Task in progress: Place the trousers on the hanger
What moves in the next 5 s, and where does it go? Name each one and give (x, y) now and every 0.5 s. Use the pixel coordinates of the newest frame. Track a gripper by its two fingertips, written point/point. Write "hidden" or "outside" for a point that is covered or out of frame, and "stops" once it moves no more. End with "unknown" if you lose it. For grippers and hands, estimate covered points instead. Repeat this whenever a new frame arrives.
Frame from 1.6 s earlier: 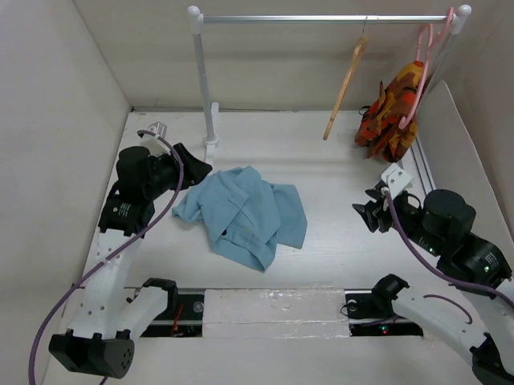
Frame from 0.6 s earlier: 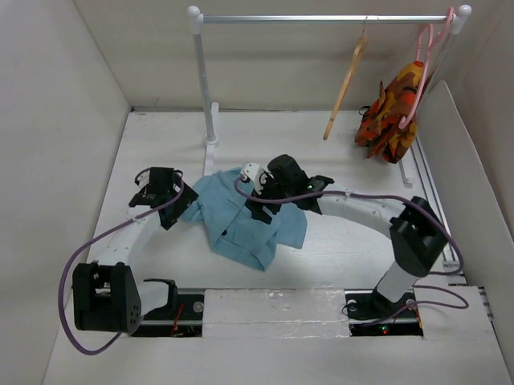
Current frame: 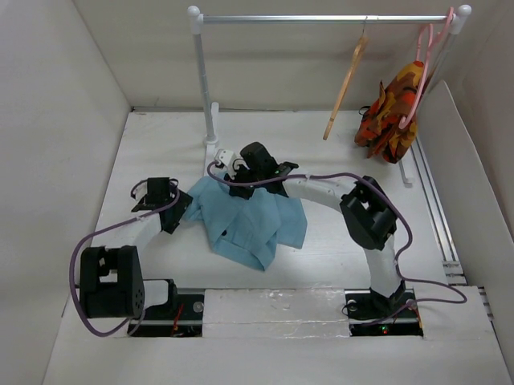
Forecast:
light blue trousers: (243, 215) (242, 187) (242, 167) (249, 181) (233, 172) (242, 223) (247, 230) (247, 230) (247, 226) (246, 198) (271, 229)
wooden hanger: (346, 82) (346, 82) (346, 82) (346, 82) (349, 77) (359, 78) (354, 78) stops
robot's left gripper: (177, 222)/(189, 202) (178, 188)/(180, 186) (116, 110)/(117, 108) (156, 140)/(158, 138) (100, 105)/(102, 103) (107, 185)/(124, 159) (209, 155)/(237, 154) (212, 170)/(238, 171) (220, 184)/(223, 184) (136, 148)/(139, 145) (143, 208)/(162, 186)
robot's right gripper: (231, 193)/(231, 193) (261, 166)/(261, 166) (360, 136)/(360, 136) (340, 154)/(340, 154) (346, 128)/(346, 128) (334, 264)/(341, 246) (331, 222)/(343, 212) (331, 220)/(344, 216) (333, 209)/(333, 209) (367, 183)/(367, 183) (380, 194)/(380, 194)

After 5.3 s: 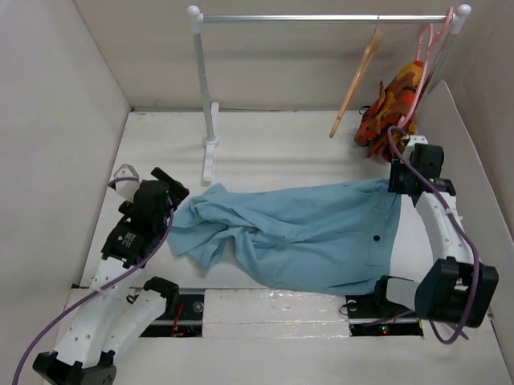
light blue trousers: (296, 234) (296, 236) (295, 236) (288, 234) (279, 227) (269, 222) (277, 228) (278, 228) (287, 215) (294, 212) (296, 213)
robot's left gripper: (157, 205)/(179, 183) (164, 228)/(181, 203) (178, 229)/(183, 211) (167, 161)/(168, 159) (147, 170)/(148, 168) (114, 141)/(115, 139) (136, 154)/(137, 152) (136, 153)/(138, 151) (121, 159)/(122, 157) (143, 150)/(166, 135) (181, 201)/(183, 200)
robot's right gripper: (390, 184)/(400, 184) (341, 200)/(341, 200) (319, 219)/(323, 215) (320, 228)/(326, 221) (325, 226)/(332, 220) (334, 214)/(349, 205) (364, 203)/(386, 205) (366, 199)/(366, 199) (404, 189)/(404, 189) (408, 168)/(428, 174) (332, 209)/(332, 209)

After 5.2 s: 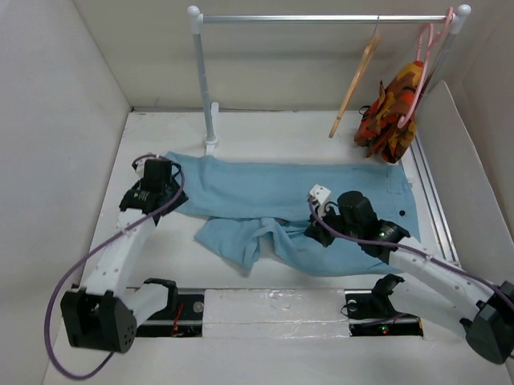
robot's left gripper: (173, 205)/(182, 199) (162, 182)/(180, 173) (160, 180)/(177, 173) (145, 173)/(146, 172) (164, 161)/(174, 156) (165, 170)/(169, 169) (133, 148)/(146, 140) (161, 175)/(171, 169) (135, 138)/(146, 130) (140, 140)/(151, 132) (151, 151)/(165, 144)
robot's right gripper: (304, 232)/(304, 232) (292, 234)/(296, 228) (299, 237)/(303, 231) (304, 236)/(308, 230) (305, 239)/(309, 233) (306, 240)/(310, 234) (306, 243)/(311, 237) (258, 250)/(261, 238) (225, 257)/(228, 239) (215, 233)/(215, 233) (252, 219)/(260, 208)

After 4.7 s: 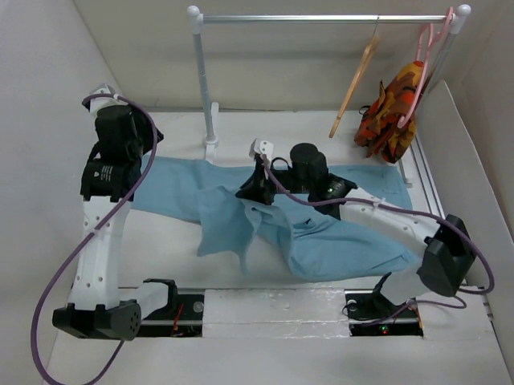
light blue trousers: (288, 213) (288, 215) (288, 215) (285, 216) (271, 220) (267, 221) (267, 221) (267, 221) (267, 221) (267, 221) (270, 218)
robot's left gripper: (138, 136)/(153, 127) (160, 171)/(173, 165) (155, 123)/(168, 116) (164, 127)/(176, 120) (141, 102)/(154, 93) (156, 138)/(170, 130) (230, 178)/(244, 174) (241, 181)/(256, 177) stops
robot's right gripper: (235, 195)/(235, 194) (245, 199)/(250, 188) (240, 277)/(240, 259) (210, 270)/(210, 270) (127, 240)/(130, 229) (195, 223)/(195, 223) (338, 192)/(357, 187) (400, 195)/(422, 199) (396, 194)/(412, 199) (388, 187)/(399, 189) (404, 174)/(404, 174)

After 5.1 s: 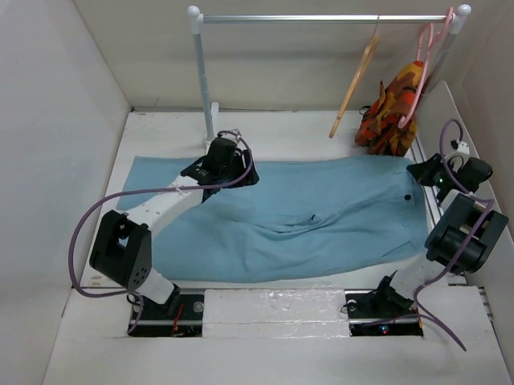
light blue trousers: (271, 217) (277, 214) (278, 213) (277, 212) (276, 210) (274, 207) (273, 206) (273, 205) (276, 205) (280, 205) (285, 207)
robot's left gripper: (242, 180)/(258, 178) (196, 191)/(215, 181) (149, 214)/(155, 204) (164, 227)/(164, 225) (158, 204)/(159, 202) (132, 240)/(134, 224) (126, 261)/(125, 241) (122, 239)/(123, 237) (122, 205)/(123, 202) (128, 180)/(130, 178) (161, 187)/(164, 186)
robot's right gripper: (410, 166)/(410, 166) (405, 163)/(420, 168) (323, 214)/(323, 214) (299, 227)/(299, 227) (304, 203)/(305, 201) (303, 224)/(304, 221) (312, 230)/(312, 227) (310, 232)/(311, 231) (325, 232)/(333, 223) (348, 215)/(348, 215) (421, 233)/(430, 240)

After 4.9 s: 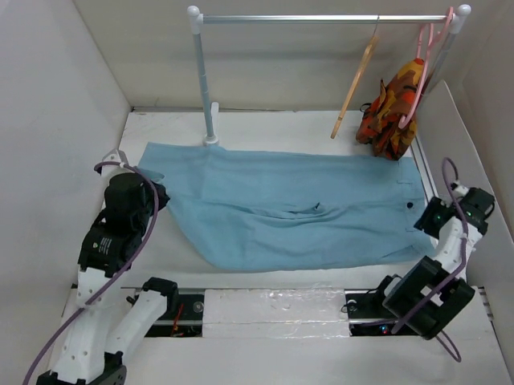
light blue trousers: (285, 207) (287, 205) (287, 205) (287, 205) (289, 201) (288, 193) (284, 185) (282, 180) (282, 180) (281, 179) (278, 176)
robot's left gripper: (160, 187)/(162, 186) (144, 183)/(146, 182) (144, 180)/(146, 179) (147, 178)/(150, 177) (138, 175)/(141, 174) (126, 183)/(128, 182) (133, 162)/(135, 160) (129, 148)/(146, 134) (160, 202)/(177, 186) (174, 208)/(190, 191) (174, 191)/(175, 189)
robot's right gripper: (415, 225)/(425, 230) (430, 255)/(440, 265) (419, 248)/(424, 254) (418, 247)/(426, 256) (438, 230)/(438, 230) (442, 193)/(442, 193) (422, 159)/(422, 159) (411, 139)/(426, 148) (403, 175)/(418, 183) (375, 191)/(388, 199) (382, 197)/(382, 197)

